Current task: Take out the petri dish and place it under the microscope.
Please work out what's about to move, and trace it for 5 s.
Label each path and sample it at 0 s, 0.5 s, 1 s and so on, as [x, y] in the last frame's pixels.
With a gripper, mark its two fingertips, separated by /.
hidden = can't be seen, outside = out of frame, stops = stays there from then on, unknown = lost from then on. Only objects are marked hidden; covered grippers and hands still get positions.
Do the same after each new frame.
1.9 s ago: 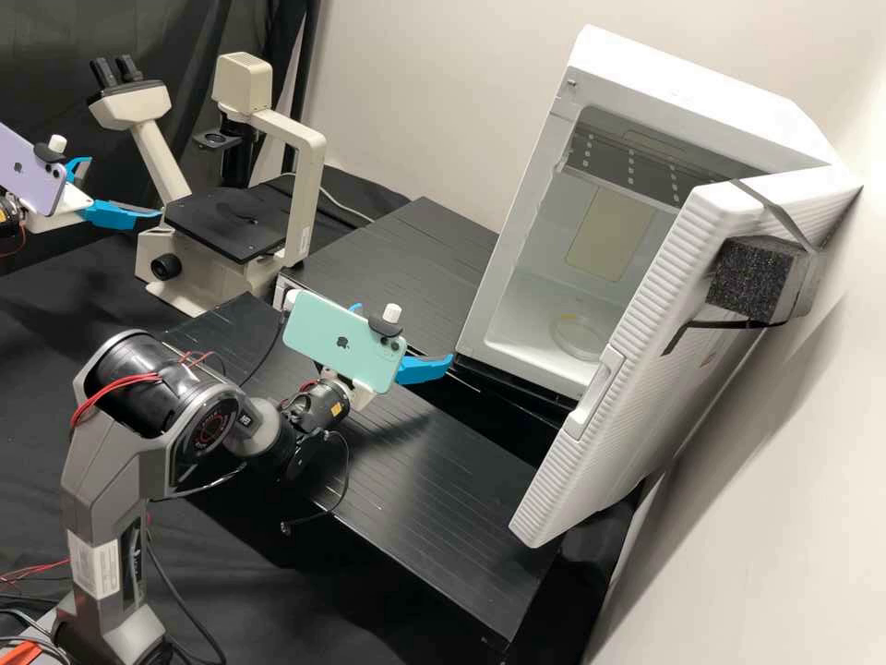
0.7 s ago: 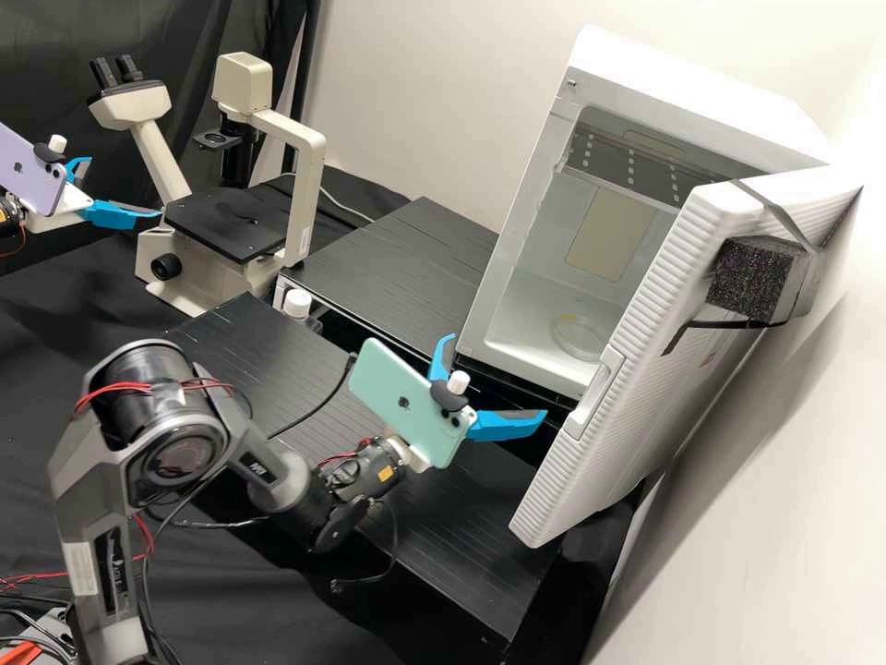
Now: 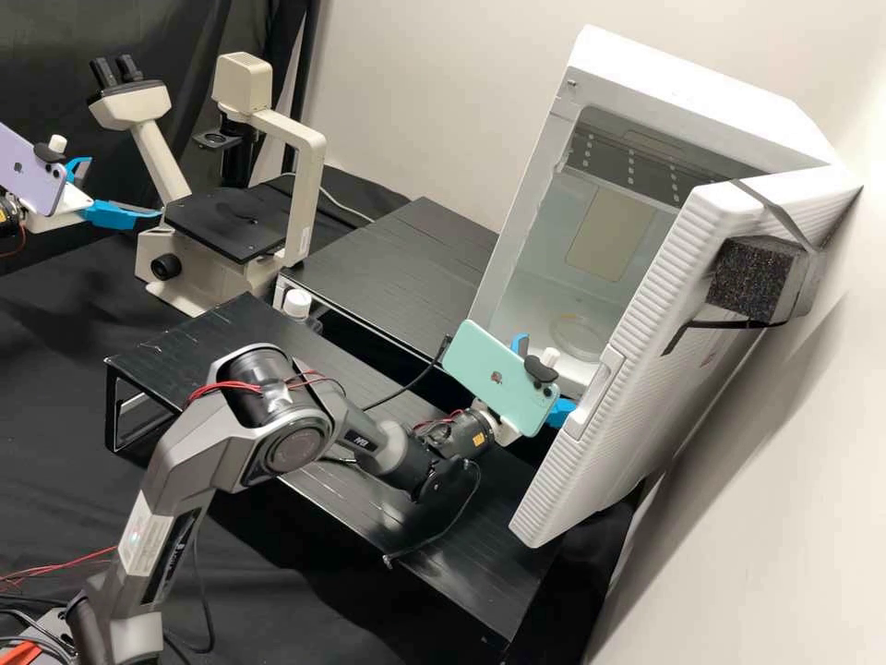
robot's right gripper: [611, 411]/[530, 343] [626, 387]/[542, 321] [610, 380]/[530, 318] [618, 374]/[536, 317] [619, 366]/[538, 313] [618, 368]/[539, 317] [612, 367]/[533, 314] [617, 368]/[537, 317] [620, 370]/[540, 318] [619, 371]/[541, 319] [602, 356]/[554, 325]

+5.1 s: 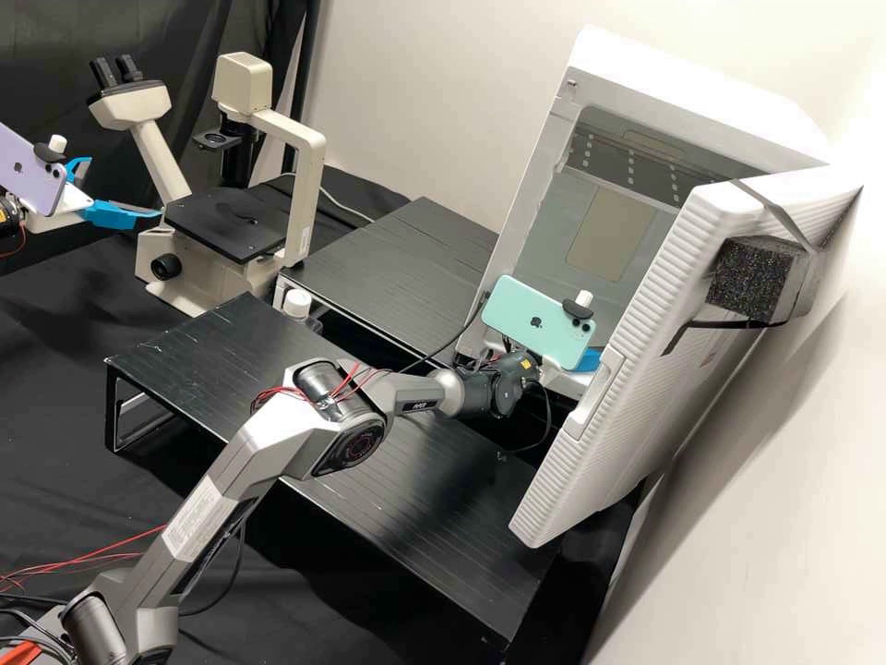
clear petri dish: [581, 335] [580, 334] [580, 334] [579, 334] [570, 346] [498, 337] [410, 344] [315, 324] [228, 269] [244, 227] [239, 221]
robot's right gripper: [602, 356]/[554, 325] [602, 356]/[554, 324] [600, 354]/[552, 323] [600, 352]/[551, 320] [603, 360]/[554, 322] [540, 358]/[486, 319] [447, 373]/[386, 338] [355, 335]/[286, 309] [264, 275]/[192, 261] [282, 226]/[218, 214] [272, 223]/[213, 213]

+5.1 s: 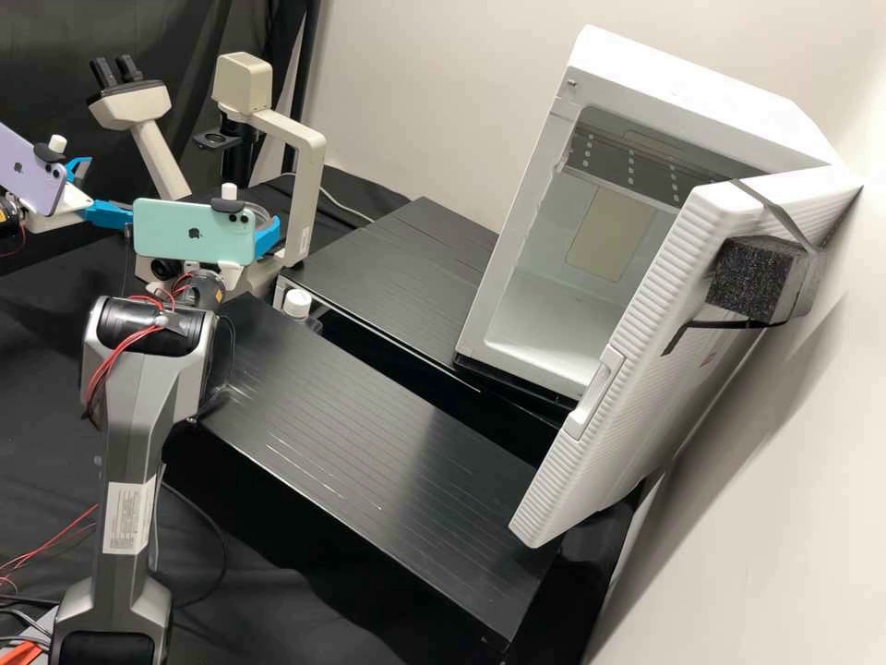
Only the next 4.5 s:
robot's right gripper: [271, 223]/[212, 213] [271, 215]/[214, 203] [263, 205]/[208, 196] [261, 214]/[207, 205] [269, 218]/[216, 209] [280, 222]/[192, 208] [278, 222]/[190, 208] [278, 232]/[190, 216] [274, 229]/[178, 210] [268, 254]/[162, 235]

